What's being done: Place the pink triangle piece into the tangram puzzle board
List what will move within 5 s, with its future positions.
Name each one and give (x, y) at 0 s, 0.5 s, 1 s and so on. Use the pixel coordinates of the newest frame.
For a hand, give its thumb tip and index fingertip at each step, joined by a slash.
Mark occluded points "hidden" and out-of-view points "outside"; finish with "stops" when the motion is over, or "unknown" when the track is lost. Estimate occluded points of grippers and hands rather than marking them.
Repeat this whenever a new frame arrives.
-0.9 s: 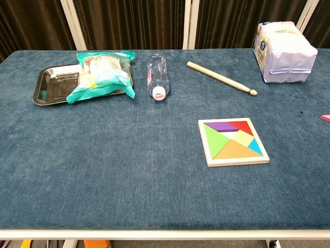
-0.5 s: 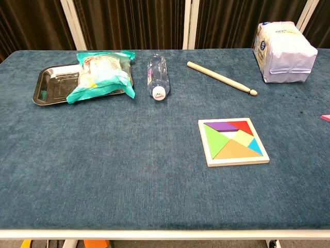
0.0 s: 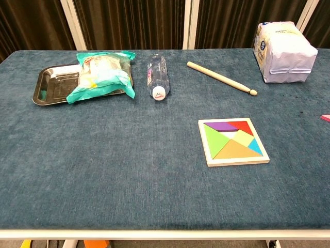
pink triangle piece: (329, 118) (329, 118) (329, 118) (329, 118) (329, 118) (329, 117) (329, 118) (326, 114) (299, 112) (269, 119) (249, 127)
five-fingered robot hand: outside outside (329, 119)/(312, 98) (329, 122)/(318, 106) (329, 123)/(323, 109) (329, 124)/(327, 112) (329, 125)/(328, 114) (329, 120)/(324, 109) (304, 118)/(296, 107) (275, 125)/(267, 114) (254, 133)/(247, 120)

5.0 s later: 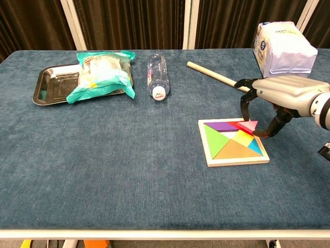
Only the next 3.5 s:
pink triangle piece: (249, 127) (240, 127) (235, 127) (233, 127) (231, 130) (229, 131) stops
five-fingered robot hand: (254, 133)/(247, 120) (244, 134)/(239, 122) (239, 135)/(234, 122) (237, 134)/(232, 122) (234, 137)/(230, 125) (232, 138)/(228, 126) (232, 138)/(227, 127) (233, 137)/(225, 126)

